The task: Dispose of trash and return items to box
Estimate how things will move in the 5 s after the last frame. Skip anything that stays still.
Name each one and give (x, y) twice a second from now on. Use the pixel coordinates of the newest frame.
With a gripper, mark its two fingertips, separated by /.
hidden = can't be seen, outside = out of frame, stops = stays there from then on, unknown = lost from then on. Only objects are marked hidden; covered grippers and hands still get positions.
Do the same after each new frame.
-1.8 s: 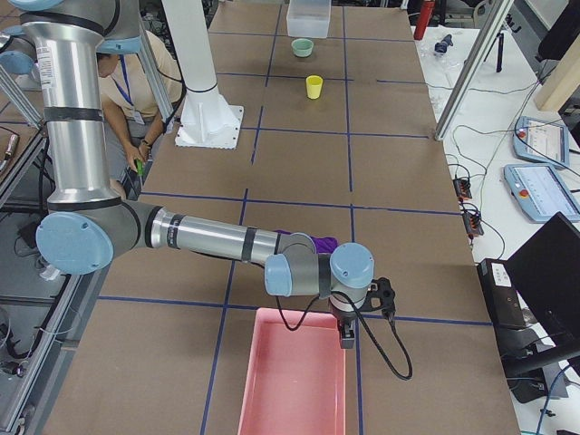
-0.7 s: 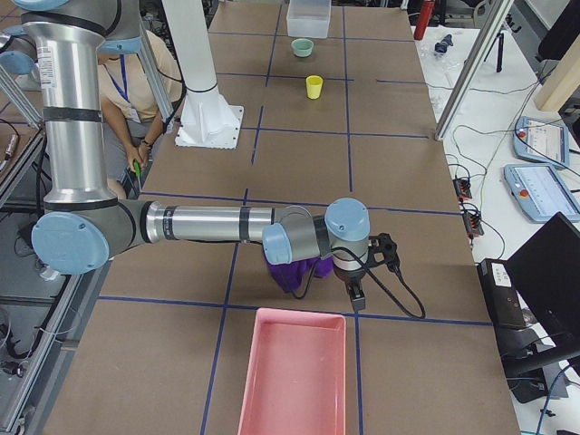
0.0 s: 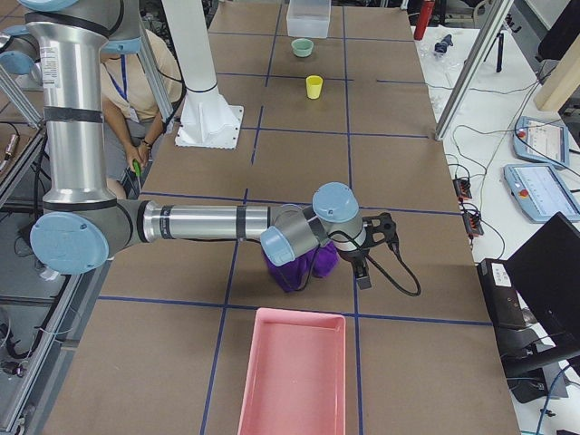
yellow cup: (314, 87) (314, 87) (314, 87) (314, 87) (314, 87) (314, 87) (314, 87) (316, 81) (319, 75) (322, 64) (323, 37)
robot's left gripper: outside outside/(351, 5) (350, 19)/(341, 23) (338, 24)/(332, 29) (332, 35)/(329, 41) (323, 58)/(322, 65) (316, 71)/(316, 78) (315, 79)/(316, 83) (316, 79)/(316, 79) (335, 45)/(335, 45) (338, 12)/(338, 13)
robot's right gripper: (358, 255)/(367, 284) (359, 255)/(363, 286) (352, 247)/(358, 278) (340, 252)/(351, 280) (337, 258)/(349, 286) (347, 253)/(360, 281) (353, 244)/(367, 272) (352, 244)/(366, 271) (350, 246)/(365, 273) (349, 245)/(365, 272) (353, 244)/(373, 270)

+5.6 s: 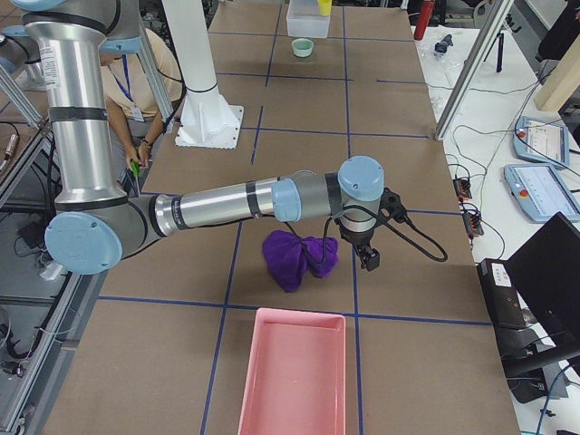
yellow cup: (324, 5) (320, 6) (315, 11) (312, 21) stops
robot's left gripper: (329, 1)/(329, 2) (321, 2)/(321, 2) (318, 11)/(318, 11) (316, 19)/(315, 19) (317, 19)/(314, 22) (322, 16)/(316, 21) (328, 5)/(318, 13) outside/(324, 1) outside stops
robot's right gripper: (346, 239)/(365, 266) (345, 237)/(364, 264) (344, 236)/(363, 263) (344, 233)/(363, 260) (344, 233)/(364, 259) (346, 229)/(366, 254) (345, 204)/(361, 229) (318, 213)/(327, 238) (300, 229)/(306, 248) (296, 244)/(302, 258) (301, 255)/(302, 256)

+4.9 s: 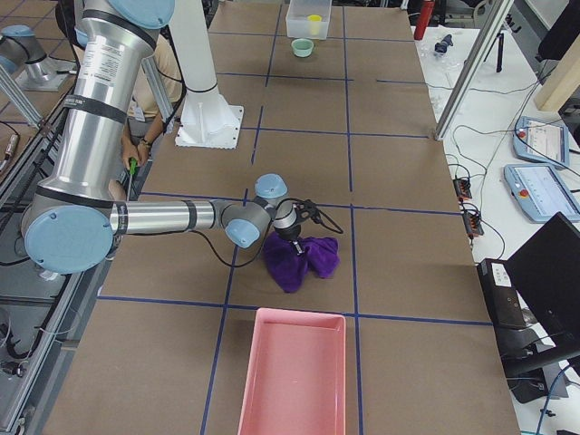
purple cloth: (299, 258) (306, 288) (314, 319) (310, 348) (299, 373) stops
robot's left gripper: outside outside outside outside outside outside/(328, 3) (326, 16)/(320, 24) (317, 33)/(312, 40) (313, 40)/(308, 47) (310, 46)/(306, 50) (307, 49)/(307, 49)
robot's right gripper: (300, 254)/(301, 256) (312, 264)/(312, 264) (329, 294)/(330, 295) (311, 351)/(314, 353) (303, 327)/(318, 349) (318, 251)/(325, 282) (319, 227)/(324, 256) stops

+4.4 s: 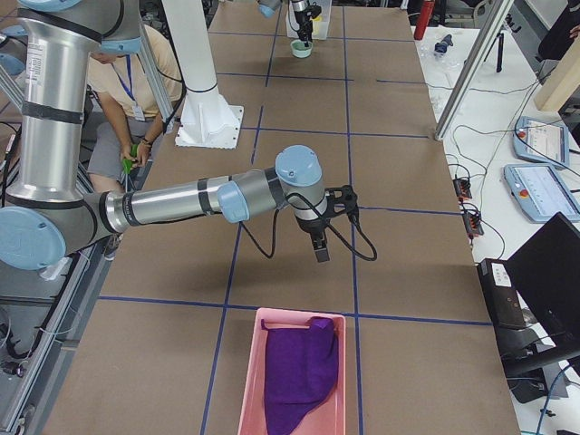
light green bowl: (302, 48) (302, 42) (302, 36) (307, 21) (311, 8) (308, 7) (307, 8) (309, 11) (312, 14) stops
robot's left gripper: (311, 45)/(307, 50) (308, 49)/(308, 49) (305, 41)/(305, 41) (314, 19)/(313, 20) outside (314, 0)/(313, 1) (312, 1)/(311, 2) outside outside outside outside
robot's right gripper: (319, 229)/(325, 258) (319, 229)/(325, 258) (319, 229)/(326, 258) (319, 229)/(326, 258) (319, 229)/(326, 258) (319, 230)/(326, 259) (319, 230)/(326, 259) (319, 230)/(326, 259) (319, 230)/(326, 259) (319, 230)/(325, 259) (308, 235)/(314, 264)

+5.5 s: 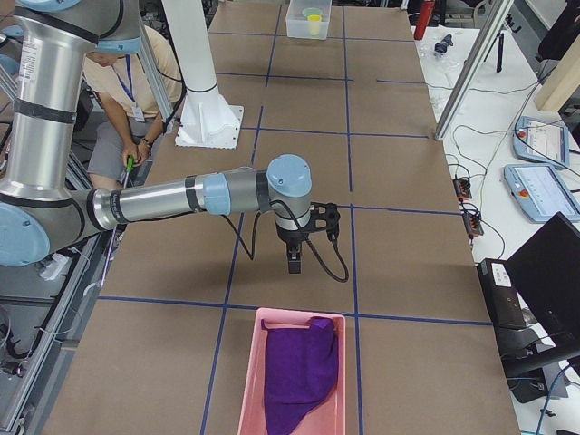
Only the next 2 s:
robot's right gripper: (295, 240)/(296, 270) (292, 251)/(290, 282) (289, 257)/(289, 288) stops

